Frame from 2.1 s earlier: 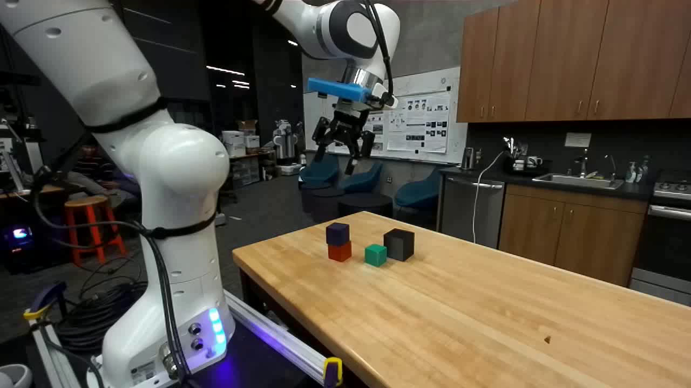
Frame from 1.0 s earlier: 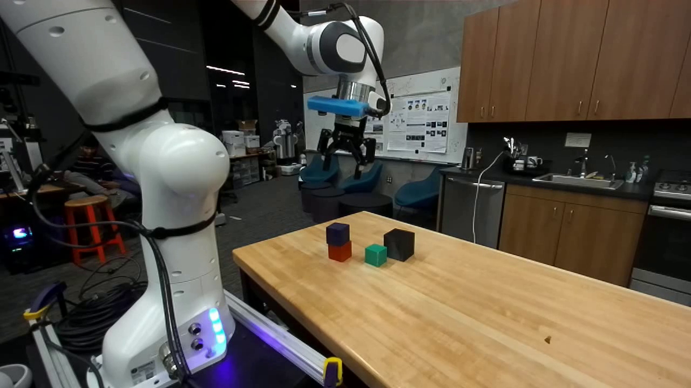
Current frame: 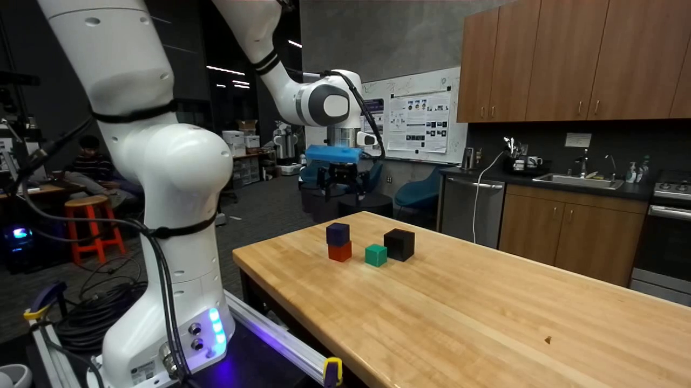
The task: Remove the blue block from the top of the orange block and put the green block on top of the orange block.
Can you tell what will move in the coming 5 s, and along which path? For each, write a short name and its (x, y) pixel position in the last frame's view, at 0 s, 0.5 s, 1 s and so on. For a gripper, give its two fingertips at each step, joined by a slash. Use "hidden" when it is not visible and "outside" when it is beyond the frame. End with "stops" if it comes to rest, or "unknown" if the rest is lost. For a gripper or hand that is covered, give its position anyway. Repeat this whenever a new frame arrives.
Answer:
dark blue block: (338, 234) (339, 234) (339, 235) (341, 234) (348, 225) (355, 218) (360, 219) (364, 222) (366, 226) stops
gripper: (357, 208)/(329, 204) (356, 222)/(330, 217) (354, 231)/(329, 226) (351, 236)/(336, 233) (357, 226)/(343, 223) (364, 218)/(351, 216) (368, 218)/(355, 216) (372, 222)/(360, 220) (373, 227)/(360, 225) (379, 225)/(359, 222) (388, 221)/(366, 217)

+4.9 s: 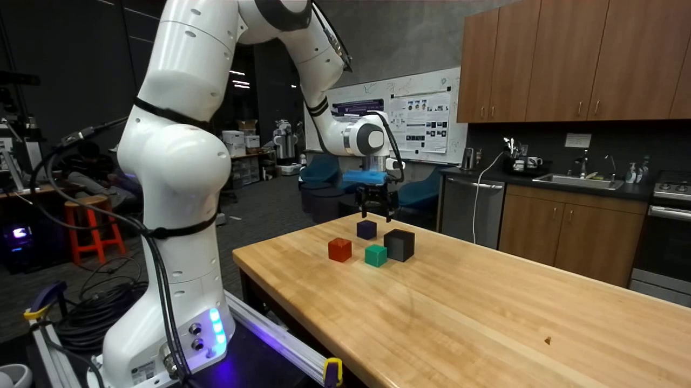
green block: (376, 255) (376, 255) (376, 255) (376, 255) (376, 255) (376, 255) (376, 253) (375, 248) (369, 234) (356, 227) (342, 227)
gripper: (387, 222)/(365, 218) (388, 219)/(365, 214) (386, 230)/(361, 224) (385, 243)/(360, 235) (387, 249)/(362, 241) (390, 254)/(365, 247) (386, 258)/(372, 254) (385, 250)/(372, 246) (378, 237)/(365, 234) (363, 229)/(350, 226) (349, 229)/(336, 226)

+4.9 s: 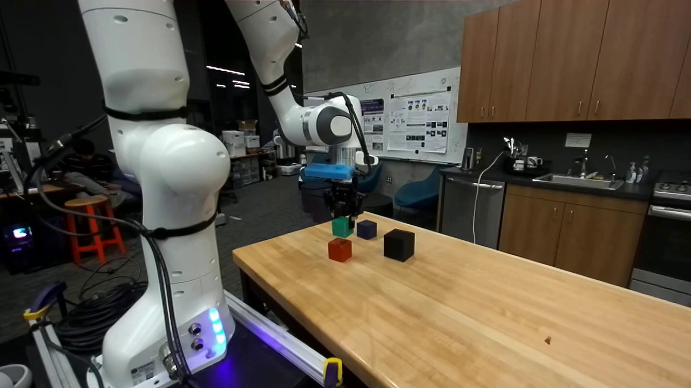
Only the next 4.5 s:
gripper: (351, 229)/(338, 226) (343, 229)/(331, 227) (343, 230)/(330, 227) (343, 232)/(331, 229) (344, 235)/(331, 232) (345, 235)/(332, 232) (354, 232)/(330, 226) (352, 222)/(328, 217) (347, 210)/(322, 205) (341, 199)/(314, 192)

